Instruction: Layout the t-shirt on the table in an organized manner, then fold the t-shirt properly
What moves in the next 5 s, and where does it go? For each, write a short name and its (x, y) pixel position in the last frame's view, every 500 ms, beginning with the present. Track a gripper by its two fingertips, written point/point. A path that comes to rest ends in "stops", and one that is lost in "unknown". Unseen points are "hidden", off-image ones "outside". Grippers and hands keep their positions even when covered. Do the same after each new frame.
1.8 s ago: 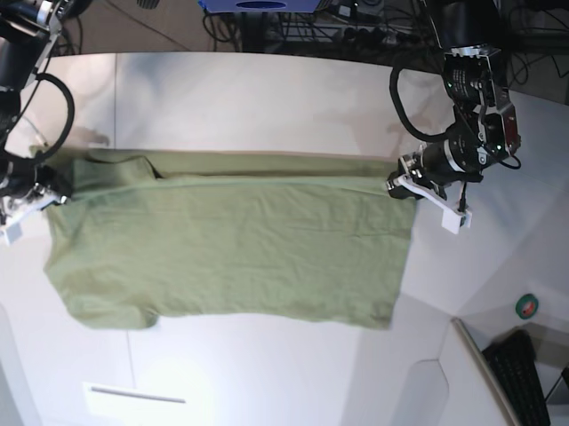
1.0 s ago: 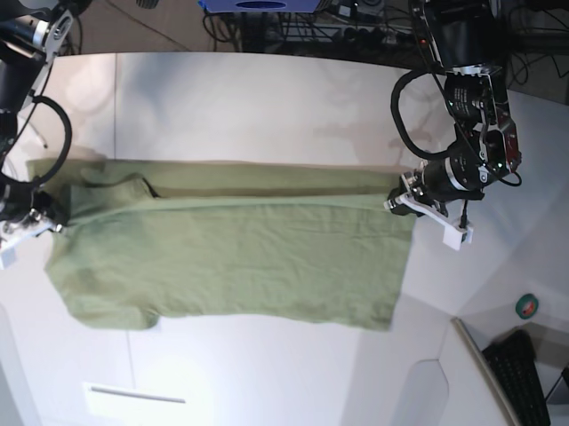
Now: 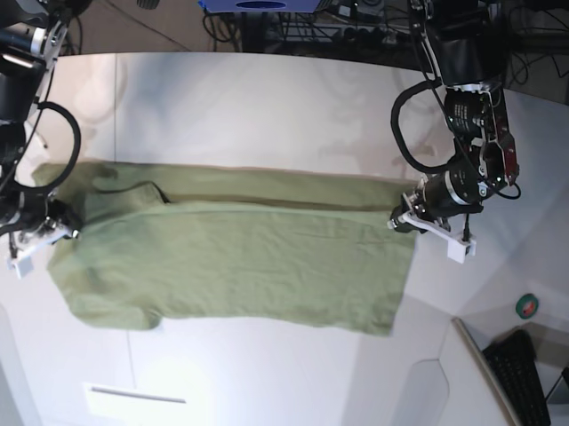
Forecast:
green t-shirt: (225, 247) (225, 247) (226, 247) (227, 248) (229, 248) (230, 248) (230, 248) (230, 248) (238, 239) (256, 217) (266, 186)
robot's left gripper: (397, 227)/(396, 227) (399, 228)/(398, 228) (400, 229)/(399, 229) (399, 228)/(398, 228) (399, 226)/(398, 227) (465, 218)/(448, 236) (429, 174)/(429, 174) (400, 223)/(400, 223) (397, 201)/(397, 201) (415, 177)/(415, 177) (450, 134)/(449, 134)
robot's right gripper: (73, 236)/(73, 236) (74, 236)/(74, 236) (73, 240)/(73, 240) (74, 240)/(74, 240) (80, 233)/(77, 231) (52, 246)/(35, 231) (64, 182)/(63, 181) (55, 208)/(54, 207) (78, 188)/(77, 188) (80, 167)/(79, 167) (91, 113)/(90, 113)

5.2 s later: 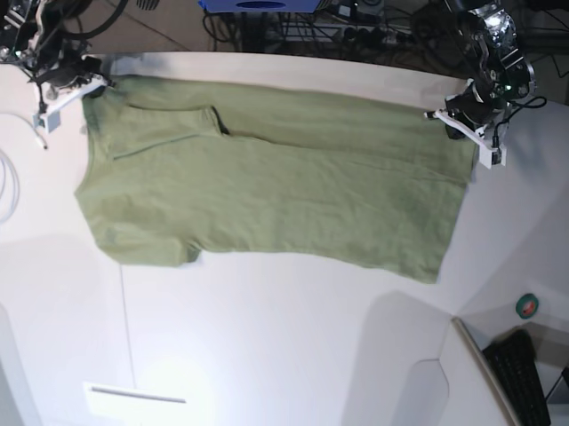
green t-shirt: (269, 172) (276, 169) (276, 169) (276, 169) (276, 169) (276, 169) (276, 169) (276, 169) (276, 169) (278, 170) (281, 173)
robot's left gripper: (453, 132)/(453, 132) (468, 147)/(468, 147) (503, 173)/(503, 173) (534, 201)/(507, 212) (510, 216)/(481, 223) (510, 224)/(482, 232) (500, 244)/(471, 250) (479, 243)/(449, 248) (465, 244)/(437, 254) (452, 244)/(448, 246) (457, 253)/(456, 253)
robot's right gripper: (95, 97)/(94, 97) (77, 143)/(76, 143) (100, 256)/(79, 247) (136, 265)/(105, 257) (125, 261)/(94, 253) (117, 258)/(100, 254) (109, 254)/(108, 254) (110, 254)/(109, 254) (110, 253)/(109, 253) (109, 253)/(108, 253) (117, 264)/(116, 264)

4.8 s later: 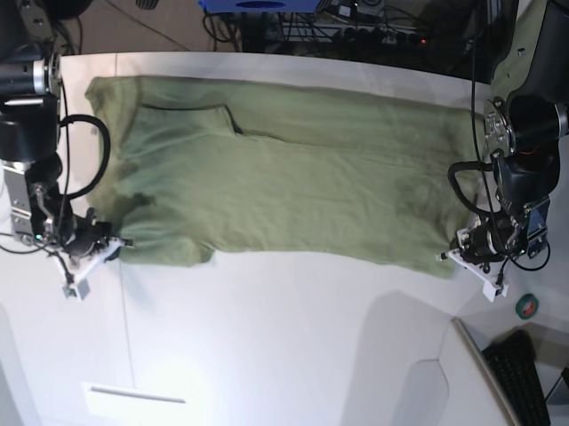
green t-shirt: (281, 173) (281, 172) (282, 170) (283, 162) (281, 154) (281, 141) stops
robot's left gripper: (455, 255)/(454, 255) (459, 250)/(458, 251) (463, 234)/(462, 234) (459, 219)/(458, 219) (457, 208)/(456, 208) (469, 197)/(468, 197) (459, 197)/(458, 197) (482, 207)/(458, 201) (491, 210)/(464, 209) (475, 221)/(449, 224) (461, 218)/(437, 224)
robot's right gripper: (112, 259)/(111, 258) (98, 267)/(97, 267) (101, 242)/(100, 241) (89, 227)/(88, 227) (93, 203)/(92, 203) (95, 186)/(94, 186) (101, 184)/(100, 184) (102, 180)/(101, 180) (102, 181)/(101, 181) (103, 182)/(102, 182) (103, 190)/(102, 190)

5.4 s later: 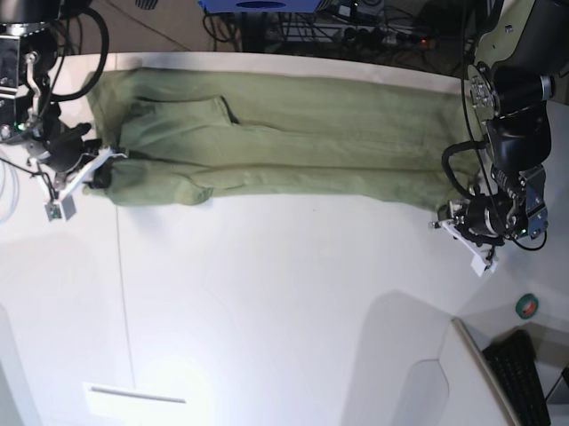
green t-shirt: (281, 138) (282, 138) (281, 134) (278, 126) (275, 119) (271, 115) (271, 106) (271, 106) (271, 131) (269, 163) (269, 169)
robot's left gripper: (445, 220)/(441, 221) (458, 231)/(456, 231) (463, 198)/(462, 198) (472, 171)/(471, 171) (468, 150)/(467, 149) (462, 142)/(461, 141) (463, 129)/(462, 128) (459, 121)/(457, 120) (443, 146)/(441, 146) (440, 211)/(439, 211) (446, 217)/(445, 217)
robot's right gripper: (103, 190)/(102, 190) (100, 194)/(99, 194) (100, 190)/(99, 190) (73, 191)/(73, 191) (84, 154)/(83, 154) (86, 138)/(85, 138) (88, 126)/(87, 126) (100, 105)/(99, 105) (100, 145)/(99, 144) (96, 183)/(96, 183) (96, 184)/(95, 183)

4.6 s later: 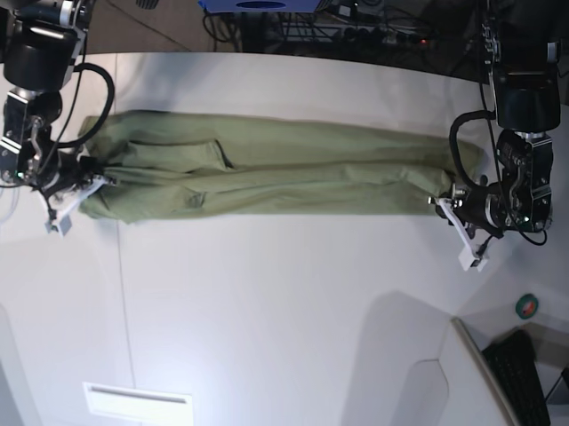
green t-shirt: (269, 169) (269, 169) (264, 166) (260, 163) (256, 162) stops
robot's left gripper: (440, 210)/(439, 210) (445, 212)/(444, 212) (449, 201)/(447, 200) (495, 244)/(465, 240) (427, 209)/(427, 209) (417, 192)/(417, 192) (438, 211)/(438, 211) (468, 219)/(468, 219) (470, 191)/(450, 196) (479, 194)/(447, 205) (463, 194)/(430, 202)
robot's right gripper: (96, 183)/(96, 183) (96, 184)/(95, 184) (90, 184)/(89, 183) (68, 189)/(47, 182) (81, 196)/(81, 196) (108, 179)/(108, 179) (91, 192)/(91, 192) (79, 199)/(79, 199) (82, 194)/(82, 194) (82, 190)/(82, 190) (84, 188)/(84, 188)

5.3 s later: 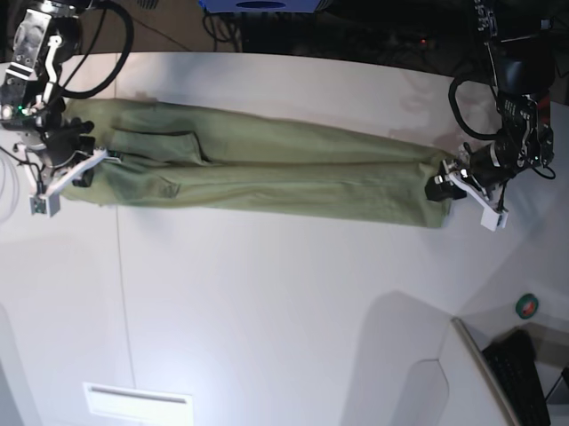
green t-shirt: (252, 163) (265, 165) (268, 166) (239, 168) (233, 167) (228, 166) stops
robot's left gripper: (444, 192)/(430, 194) (456, 193)/(453, 193) (447, 214)/(444, 214) (339, 213)/(335, 212) (286, 200)/(282, 199) (288, 195)/(284, 194) (273, 186)/(269, 185) (277, 189)/(273, 188) (276, 189)/(272, 188) (287, 192)/(260, 185) (311, 225)/(304, 224)

